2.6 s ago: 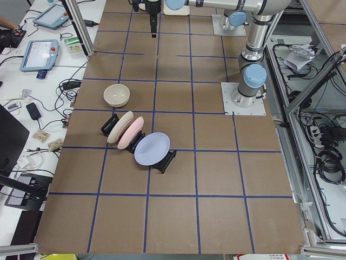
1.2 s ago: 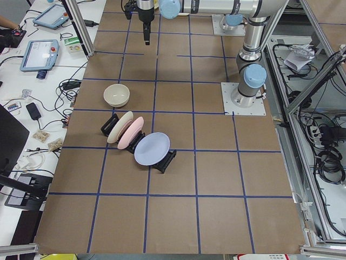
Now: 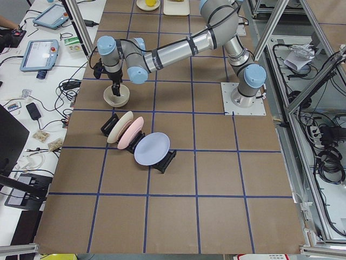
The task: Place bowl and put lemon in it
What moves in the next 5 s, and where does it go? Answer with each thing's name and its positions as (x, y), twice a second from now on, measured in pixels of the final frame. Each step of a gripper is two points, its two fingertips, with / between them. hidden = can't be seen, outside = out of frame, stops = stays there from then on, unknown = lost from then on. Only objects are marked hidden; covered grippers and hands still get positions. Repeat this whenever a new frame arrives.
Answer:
cream bowl: (116, 95) (116, 95) (116, 95) (116, 95) (117, 94) (119, 91) (128, 75) (137, 59) (143, 55) (148, 53) (152, 50)
yellow lemon: (150, 2) (150, 2) (150, 2) (150, 2) (150, 2) hidden hidden hidden hidden hidden (157, 12)
right gripper: (116, 96)/(117, 94) (115, 104)/(116, 101) (115, 106)/(116, 103) (116, 107)/(117, 104) (116, 106)/(117, 104) (116, 102)/(117, 100) (127, 86)/(127, 84) (137, 69)/(137, 67) (142, 65)/(143, 63) (148, 62)/(148, 60) (153, 59)/(153, 58)
left gripper: outside outside outside outside (150, 4)/(151, 0) outside outside outside outside outside (152, 14)/(156, 9)

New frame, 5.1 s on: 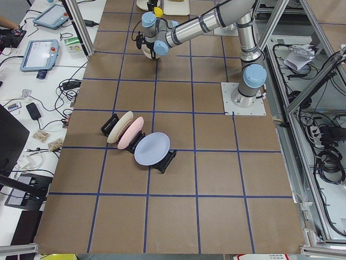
yellow lemon: (157, 12) hidden hidden hidden hidden (157, 49) stops
right gripper: (154, 59)/(154, 57) (154, 60)/(154, 58) (154, 60)/(154, 58) (154, 57)/(154, 55) (157, 51)/(157, 48) (160, 45)/(160, 42) stops
left gripper: (152, 14)/(156, 9) (152, 17)/(156, 13) (152, 21)/(156, 16) (152, 29)/(156, 24) (153, 39)/(156, 34) (154, 50)/(156, 45) (153, 53)/(156, 47) (153, 40)/(155, 35) (152, 23)/(155, 18) (153, 21)/(156, 17) (154, 20)/(156, 16)

